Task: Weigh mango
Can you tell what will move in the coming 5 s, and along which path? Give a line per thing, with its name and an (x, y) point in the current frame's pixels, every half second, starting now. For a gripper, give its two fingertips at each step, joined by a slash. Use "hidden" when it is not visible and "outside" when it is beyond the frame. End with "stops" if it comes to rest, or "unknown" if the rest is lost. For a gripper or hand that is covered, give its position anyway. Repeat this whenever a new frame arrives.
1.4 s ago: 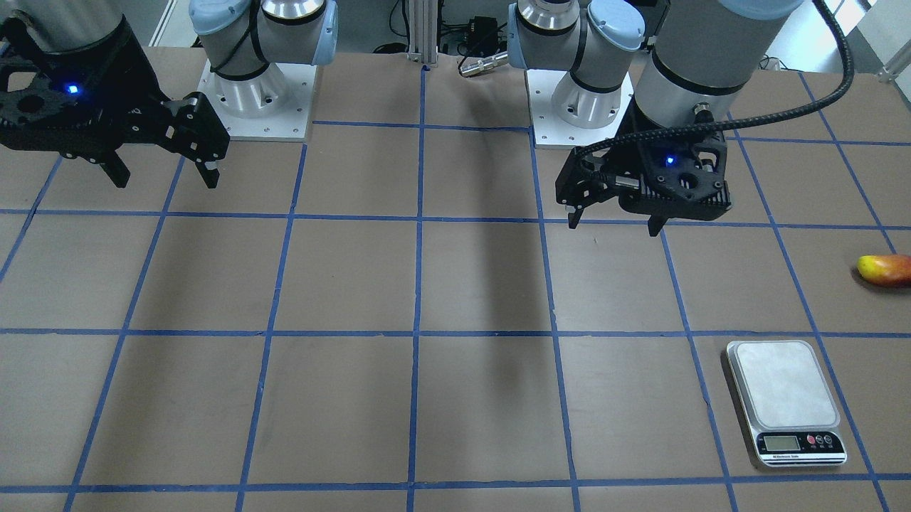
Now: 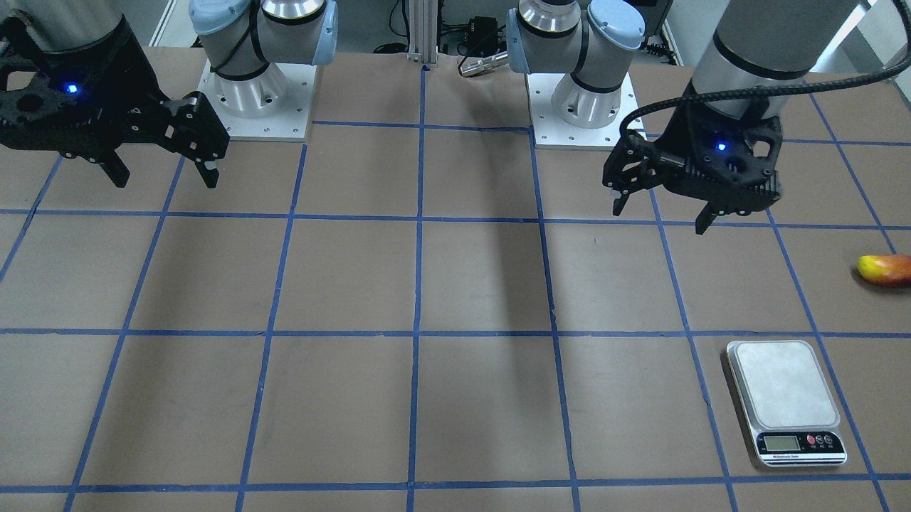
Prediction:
robot's left gripper: (695, 227)/(621, 210) (798, 220)/(725, 189) (906, 203)/(842, 165) outside/(892, 171) outside outside/(910, 224) outside/(900, 241) outside/(894, 250) (907, 295)/(886, 258) (900, 296)/(881, 261) (895, 296)/(877, 262)

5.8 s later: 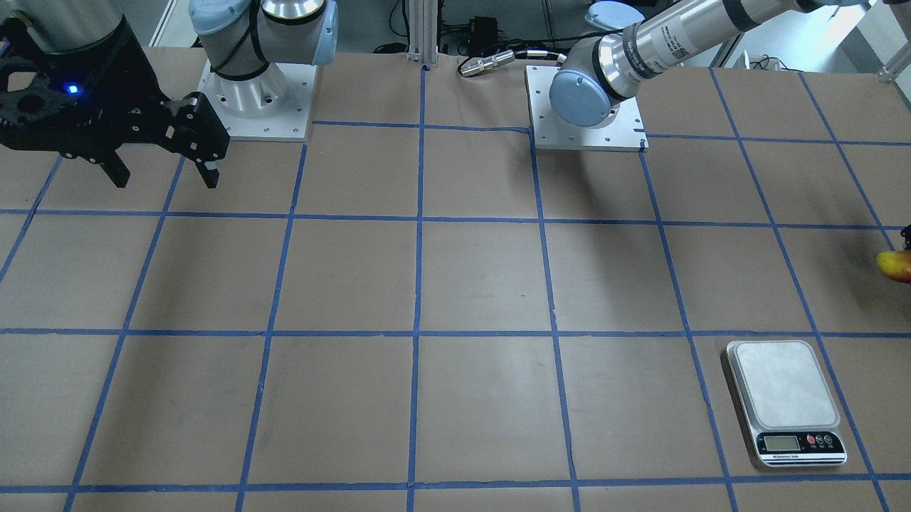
red-yellow mango: (910, 266) (904, 302) (898, 338) (853, 361) (817, 379) (812, 382) stops
robot's left gripper: outside/(897, 264) outside (907, 364)/(887, 330) (847, 395)/(827, 360) (813, 404)/(795, 370) (806, 409)/(788, 375) (808, 412)/(786, 372) (847, 407)/(809, 354) (880, 333)/(826, 283) (870, 236)/(806, 193) (787, 207)/(718, 174)

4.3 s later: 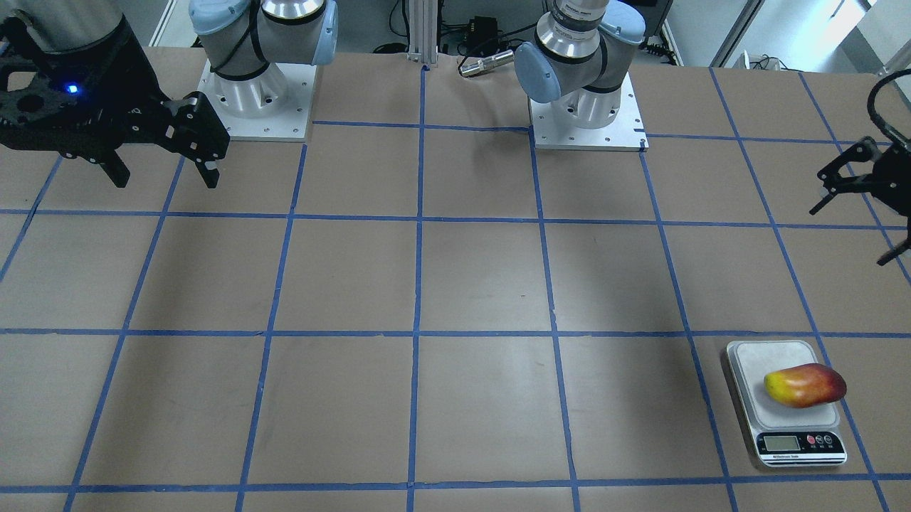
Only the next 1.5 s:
robot's left gripper: (876, 262)/(815, 216) (827, 211)/(760, 175) (703, 200)/(634, 177) (655, 195)/(585, 189)

